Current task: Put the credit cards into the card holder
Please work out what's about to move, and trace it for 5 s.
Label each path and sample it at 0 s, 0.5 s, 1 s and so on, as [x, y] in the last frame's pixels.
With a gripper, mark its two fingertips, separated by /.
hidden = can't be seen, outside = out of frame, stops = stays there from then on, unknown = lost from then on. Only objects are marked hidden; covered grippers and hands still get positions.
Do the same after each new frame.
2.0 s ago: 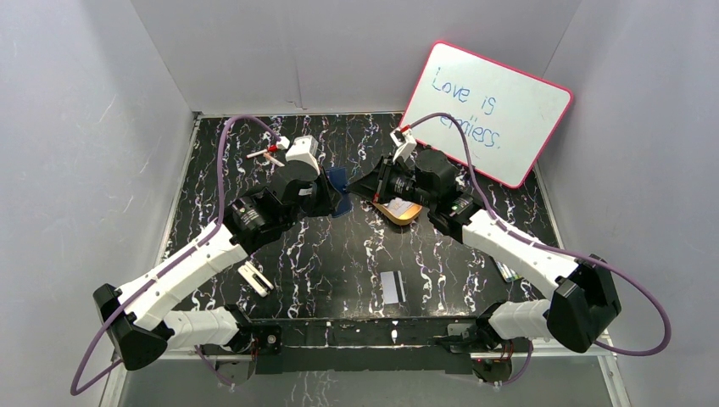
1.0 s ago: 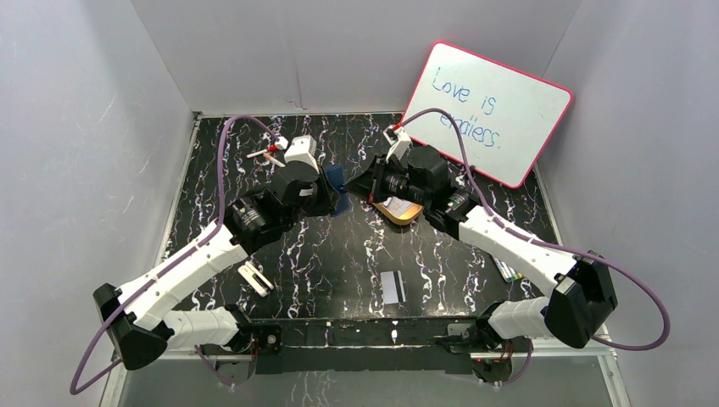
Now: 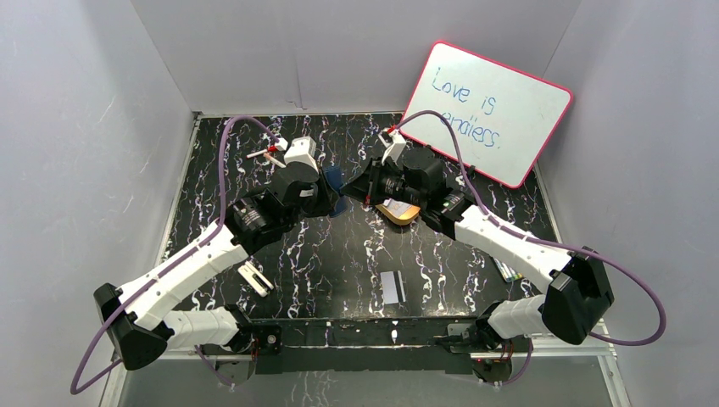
blue card holder: [331, 191] [331, 192] [331, 193] [331, 193] [331, 194] [330, 195] [328, 195] [328, 197] [332, 206] [342, 223] [347, 227]
robot's left gripper: [335, 196]/[338, 195] [331, 195]/[335, 195] [331, 197]/[335, 196] [333, 197]/[336, 197] [334, 200]/[338, 200] [334, 198]/[337, 198] [332, 198]/[336, 197] [330, 201]/[333, 201] [333, 209]/[336, 209] [342, 228]/[343, 230] [351, 235]/[351, 237]
robot's right gripper: [341, 190]/[341, 190] [342, 190]/[342, 190] [343, 189]/[343, 189] [343, 190]/[343, 190] [342, 191]/[342, 191] [340, 189]/[340, 189] [336, 189]/[336, 189] [332, 194]/[336, 194] [338, 201]/[354, 190] [358, 224]/[367, 207] [356, 227]/[360, 214]

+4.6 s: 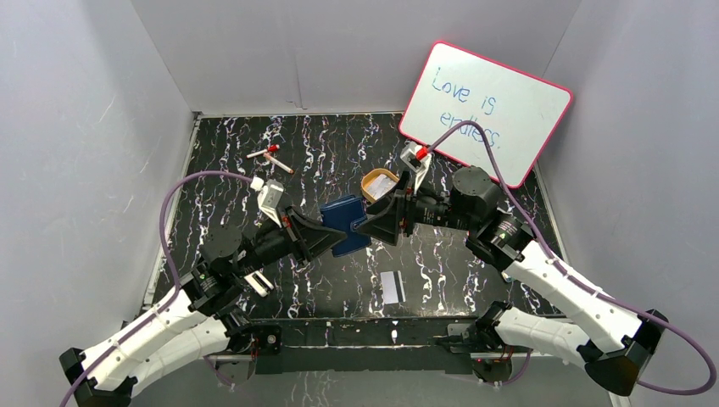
blue card holder: [345, 225] [348, 228] [350, 230] [347, 232] [344, 233] [348, 231] [350, 228] [354, 220] [341, 246] [335, 247] [332, 242]
robot's left gripper: [345, 231]/[346, 232] [351, 236]/[352, 238] [350, 236]/[351, 238] [348, 236]/[351, 241] [343, 242]/[344, 244] [347, 241]/[348, 243] [348, 233]/[350, 243] [276, 232]/[303, 219] [267, 236]/[292, 224] [267, 240]/[291, 229] [273, 244]/[298, 233]
robot's right gripper: [356, 227]/[365, 209] [354, 230]/[358, 216] [353, 230]/[353, 227] [352, 227]/[352, 224] [354, 233]/[355, 224] [360, 249]/[359, 237] [359, 243]/[359, 241] [357, 233]/[358, 233] [341, 252]/[343, 252] [336, 254]/[337, 255] [333, 249]/[335, 250]

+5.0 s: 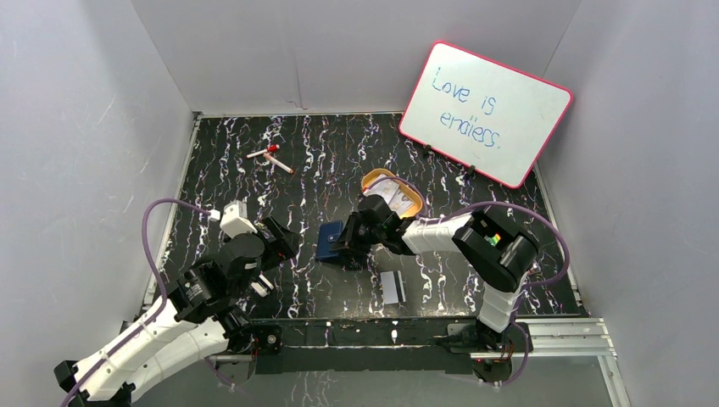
robot's left gripper: [273, 245]/[298, 233] [278, 247]/[303, 236] [281, 249]/[305, 238] [283, 250]/[309, 240] [284, 251]/[310, 240] [285, 251]/[311, 241] [288, 252]/[314, 242] [289, 254]/[315, 244] [290, 254]/[317, 245] [294, 247]/[323, 240] [296, 244]/[325, 237]
robot's right gripper: [333, 249]/[334, 249] [335, 247]/[337, 248] [338, 246]/[340, 247] [341, 247]/[348, 249] [341, 246]/[350, 248] [345, 243]/[357, 246] [349, 237]/[363, 240] [343, 237]/[353, 239] [337, 237]/[349, 238] [344, 216]/[367, 212] [392, 210]/[421, 206]

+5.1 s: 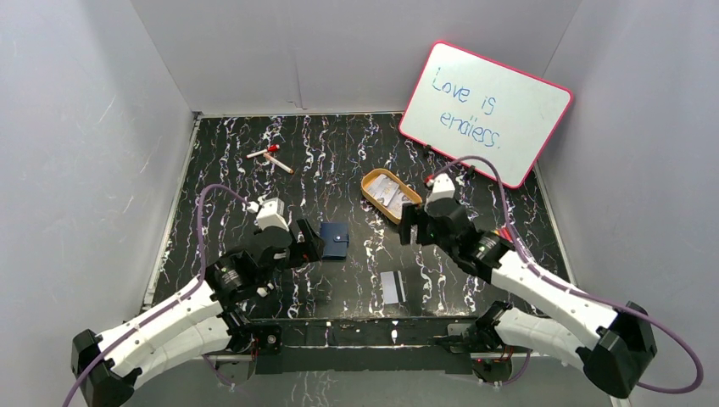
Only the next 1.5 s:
robot's left gripper: [295, 246]/[324, 240] [293, 223]/[326, 211] [268, 146]/[309, 139] [259, 91]/[306, 93]
robot's right gripper: [398, 226]/[426, 222] [403, 209]/[435, 206] [422, 92]/[464, 91] [398, 81]/[447, 67]

